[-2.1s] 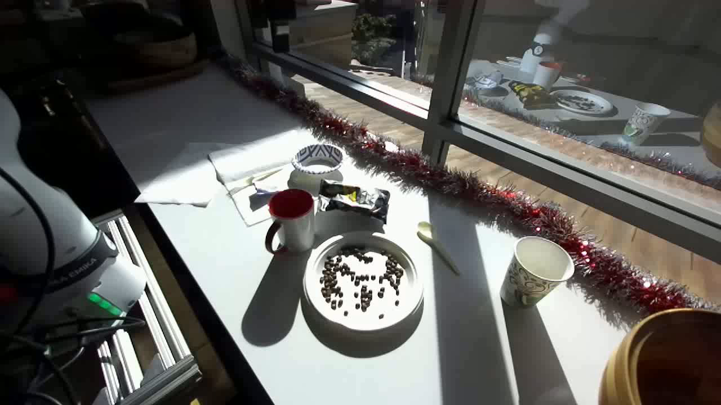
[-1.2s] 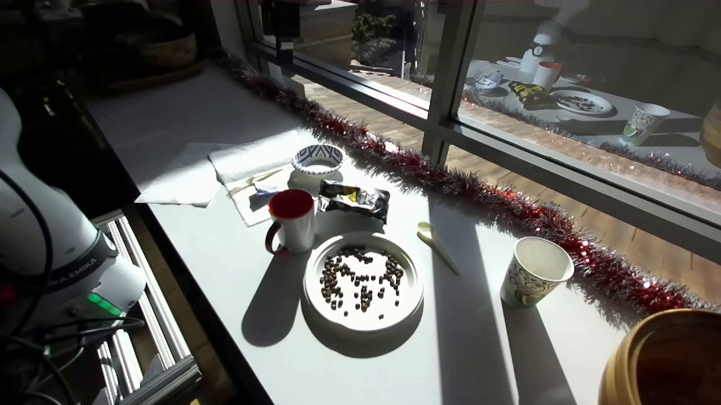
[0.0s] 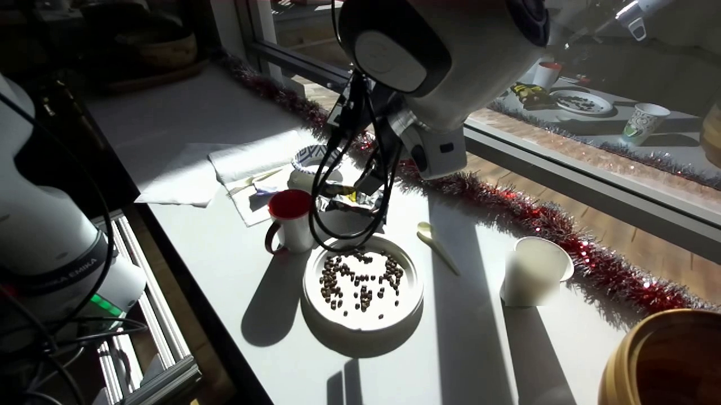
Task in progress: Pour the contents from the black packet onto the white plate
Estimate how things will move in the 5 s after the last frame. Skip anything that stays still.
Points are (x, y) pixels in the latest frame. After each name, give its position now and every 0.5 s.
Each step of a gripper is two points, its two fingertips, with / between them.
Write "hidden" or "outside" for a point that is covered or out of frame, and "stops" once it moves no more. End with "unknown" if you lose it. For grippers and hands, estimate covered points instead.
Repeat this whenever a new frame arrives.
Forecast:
gripper: (358, 188)/(374, 152) (359, 190)/(375, 154) (351, 208)/(366, 170) (350, 224)/(362, 190) (358, 224)/(363, 207) (369, 222)/(374, 205) (371, 220)/(375, 206) (371, 223)/(376, 205) (370, 222)/(374, 209) (374, 215)/(374, 214) (378, 203)/(378, 203)

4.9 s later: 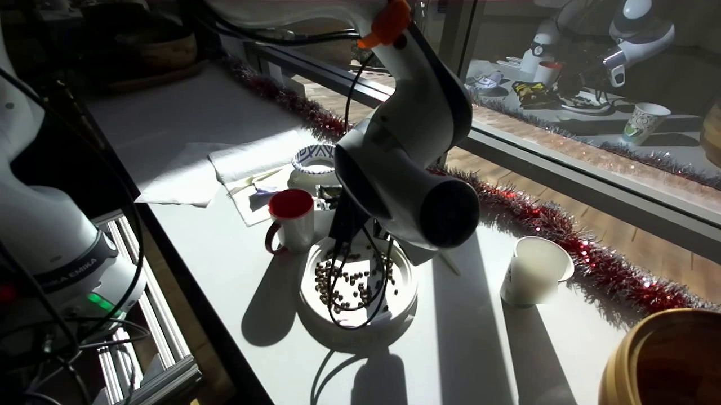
black snack packet: (350, 197) (350, 170) (348, 138) (342, 133) (336, 128) (334, 124) (338, 125) (345, 130) (349, 128) (345, 125) (340, 121)
gripper: (376, 209)/(377, 209) (379, 181)/(380, 181) (381, 152)/(381, 152) (378, 138)/(378, 138) (359, 126)/(359, 126) (356, 122)/(356, 121) (361, 122)/(361, 122) (367, 123)/(367, 123) (367, 114)/(367, 114) (353, 106)/(353, 106) (348, 92)/(347, 91)

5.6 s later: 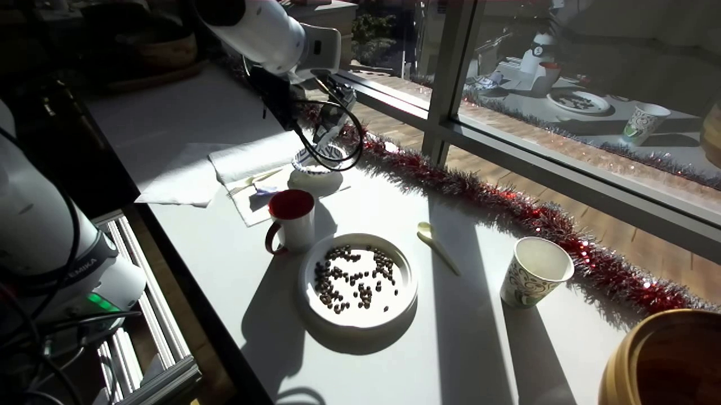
black snack packet: (333, 117) (334, 114) (329, 113) (323, 111) (317, 110) (318, 111) (319, 111) (321, 110) (332, 85) (335, 75) hidden
gripper: (339, 95)/(338, 95) (339, 94)/(339, 94) (346, 87)/(345, 87) (337, 81)/(337, 81) (333, 84)/(333, 84) (333, 91)/(332, 91) (336, 92)/(336, 92) (339, 88)/(339, 88) (343, 82)/(343, 82) (345, 74)/(345, 74) (349, 70)/(349, 70)

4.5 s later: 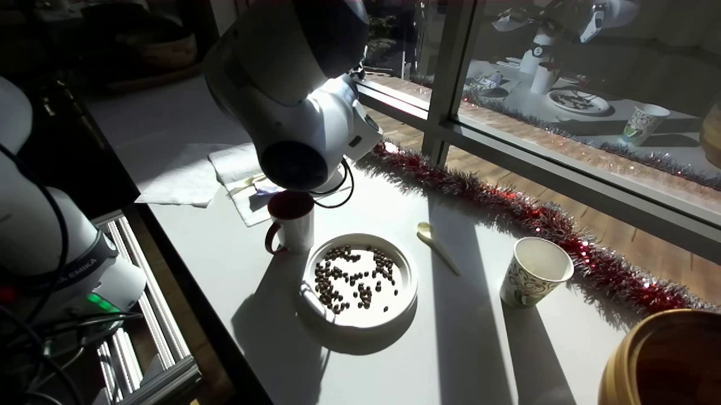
black snack packet: (336, 74) hidden hidden hidden (350, 58) (362, 82) hidden hidden (364, 97) (365, 112) (365, 149)
gripper: (346, 74)/(346, 74) (349, 70)/(349, 70) (346, 69)/(346, 68) (358, 68)/(358, 67) (381, 102)/(381, 101) (398, 137)/(398, 137) (390, 166)/(391, 166) (390, 163)/(391, 163) (382, 134)/(383, 133) (378, 147)/(378, 147) (381, 176)/(381, 176)

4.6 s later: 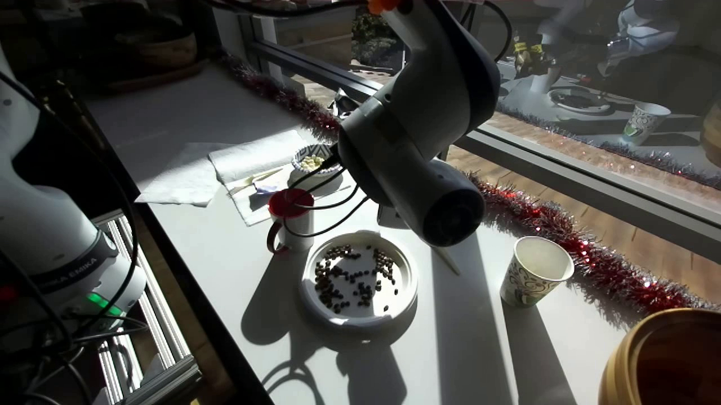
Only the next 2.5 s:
black snack packet: (365, 117) (365, 157) (360, 182) (358, 188) stops
gripper: (379, 153)/(379, 152) (381, 182)/(381, 182) (379, 200)/(380, 199) (371, 195)/(383, 179) (345, 138)/(362, 101) (308, 101)/(312, 67)

